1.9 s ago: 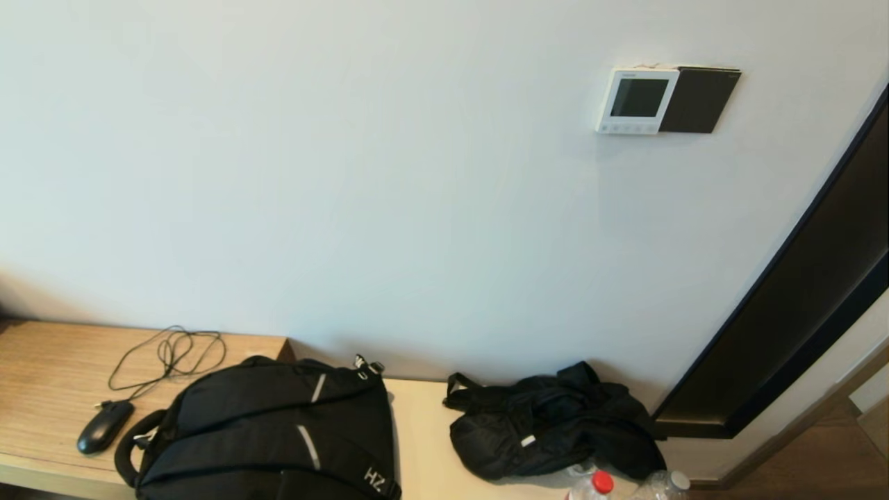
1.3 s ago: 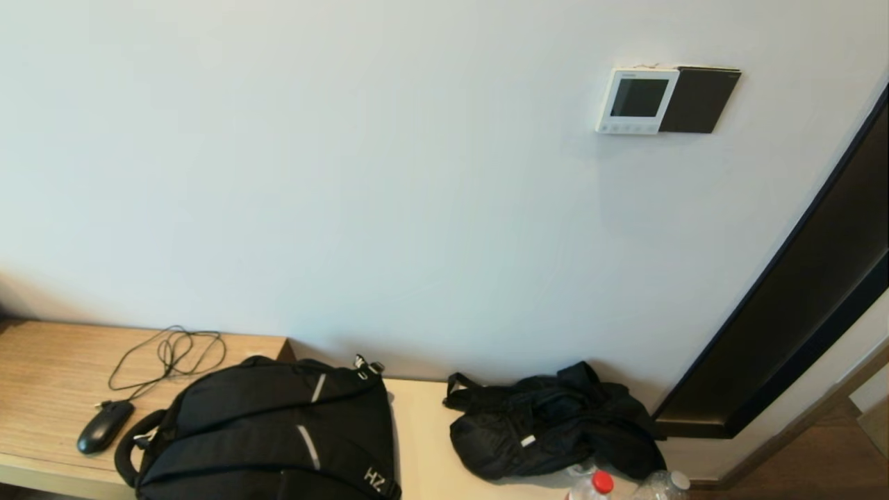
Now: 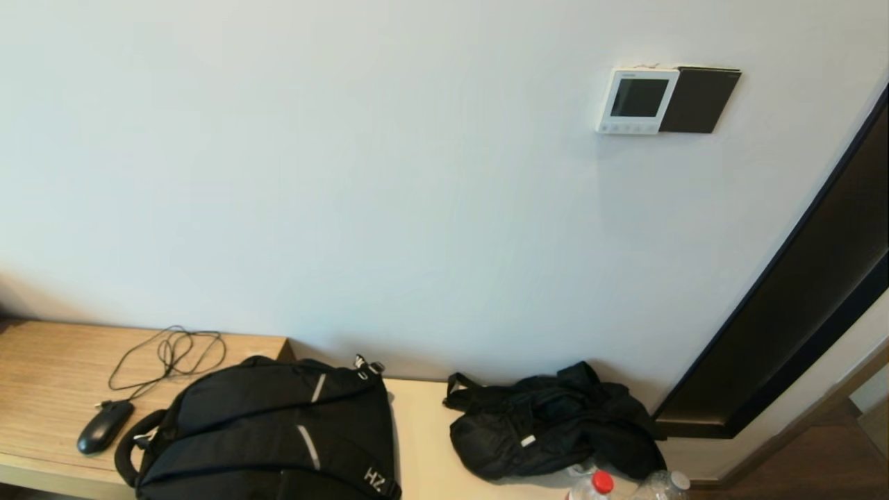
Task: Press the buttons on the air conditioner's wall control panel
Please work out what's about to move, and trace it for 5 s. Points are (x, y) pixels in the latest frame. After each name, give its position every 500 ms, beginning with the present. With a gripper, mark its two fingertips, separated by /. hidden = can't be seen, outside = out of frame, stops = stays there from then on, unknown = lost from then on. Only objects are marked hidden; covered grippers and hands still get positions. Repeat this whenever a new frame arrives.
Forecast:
robot's right gripper: outside outside (888, 241)/outside (785, 195)/(789, 195) (732, 151)/(734, 151) (684, 134)/(687, 134) (661, 135)/(663, 135) (659, 129)/(661, 129) (658, 123)/(660, 122) (656, 122)/(658, 122) (647, 125)/(650, 125)

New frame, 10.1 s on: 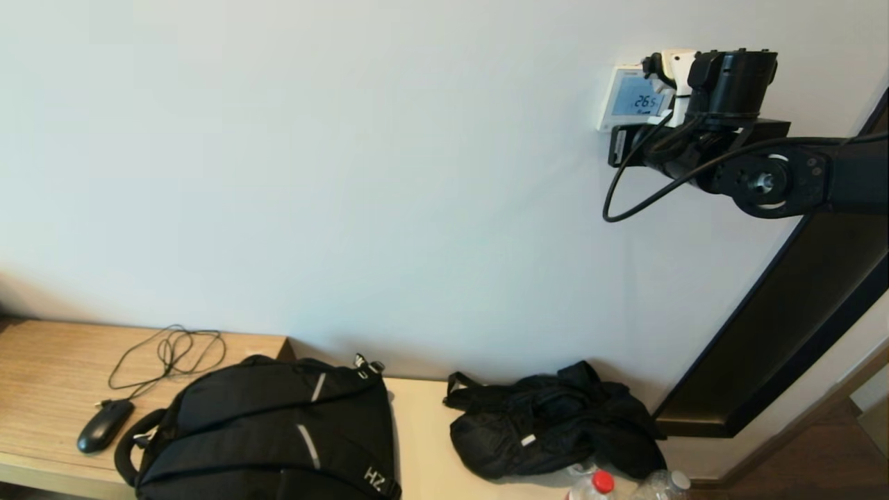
robot's right gripper: (627, 127)/(630, 127) (630, 127)/(633, 127) (634, 122)/(636, 122) (628, 126)/(630, 126) (628, 131)/(630, 130) (639, 124)/(642, 124) (632, 125)/(634, 125) (628, 127)/(630, 127) (645, 123)/(647, 123) (702, 134)/(705, 134) (790, 188)/(793, 188)

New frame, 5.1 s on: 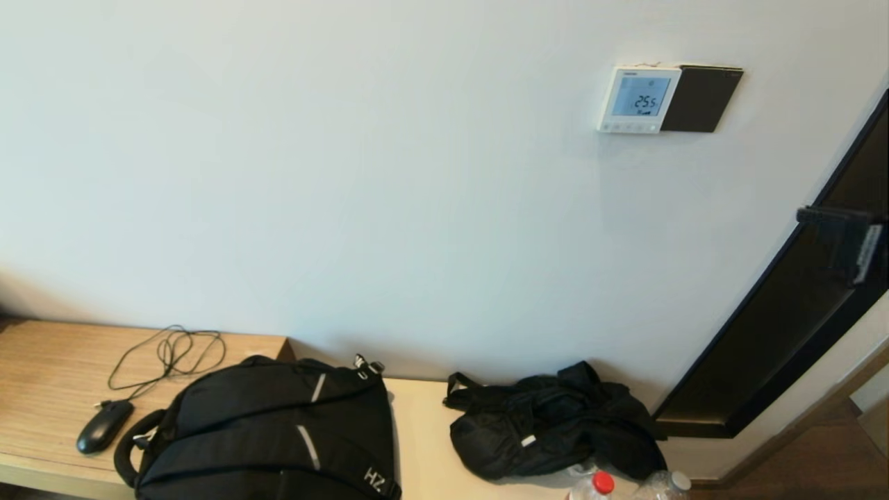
robot's right gripper: (800, 203)/(804, 202) (833, 328)/(836, 328) (852, 443)/(854, 442) outside outside outside outside stops

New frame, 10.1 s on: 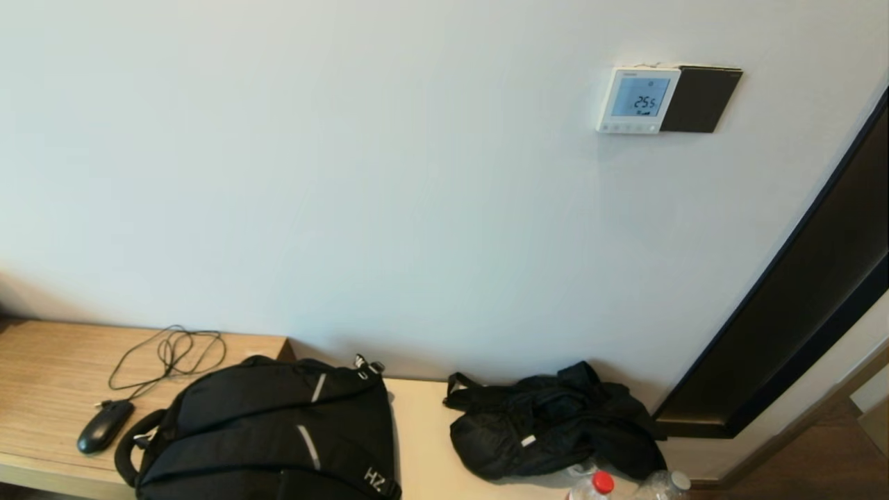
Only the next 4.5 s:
robot's right gripper: outside (853, 102)/(857, 102) (776, 110)/(779, 110) (722, 112)/(724, 112) (690, 123)/(692, 123) (676, 126)/(678, 126) (663, 122)/(666, 122) (652, 123)/(654, 123) stops

